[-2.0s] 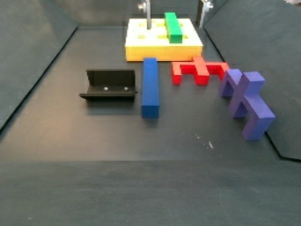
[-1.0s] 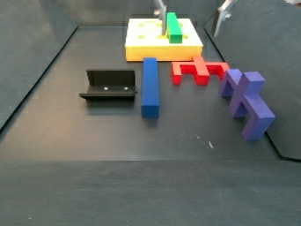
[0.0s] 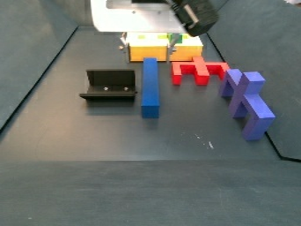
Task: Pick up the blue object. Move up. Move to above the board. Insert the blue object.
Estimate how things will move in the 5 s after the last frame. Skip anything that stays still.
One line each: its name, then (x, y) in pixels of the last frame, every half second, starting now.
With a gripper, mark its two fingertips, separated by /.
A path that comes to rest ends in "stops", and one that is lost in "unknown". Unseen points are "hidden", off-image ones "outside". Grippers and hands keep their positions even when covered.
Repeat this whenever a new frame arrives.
long blue block: (150, 87) (150, 87) (151, 87) (152, 87) (153, 87) (153, 87) (153, 87) (154, 87) (156, 86) (159, 85) (161, 84)
gripper: (129, 60)/(165, 61) (127, 65)/(161, 65) (135, 71)/(169, 70) (143, 77)/(175, 75) (144, 79)/(176, 77) (145, 82)/(176, 80) (145, 85)/(176, 84) (145, 86)/(176, 85) (144, 86)/(176, 84) (153, 84)/(167, 83) (151, 82)/(165, 82)

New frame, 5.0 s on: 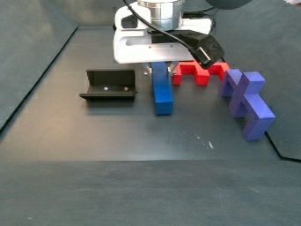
long blue block: (161, 84) (159, 82) (158, 69) (160, 34) hidden hidden hidden hidden hidden (146, 1) (147, 9)
gripper: (151, 82)/(165, 82) (149, 81)/(163, 81) (148, 70)/(163, 70) (149, 26)/(167, 26) outside outside outside outside outside outside (137, 14)/(148, 14)

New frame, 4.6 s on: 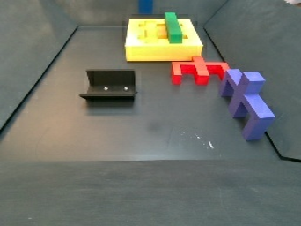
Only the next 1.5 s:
long blue block: (146, 1) (148, 11) (150, 20) (151, 27)
gripper: outside (138, 17)/(150, 17) (147, 27)/(158, 27) (144, 27)/(155, 27)

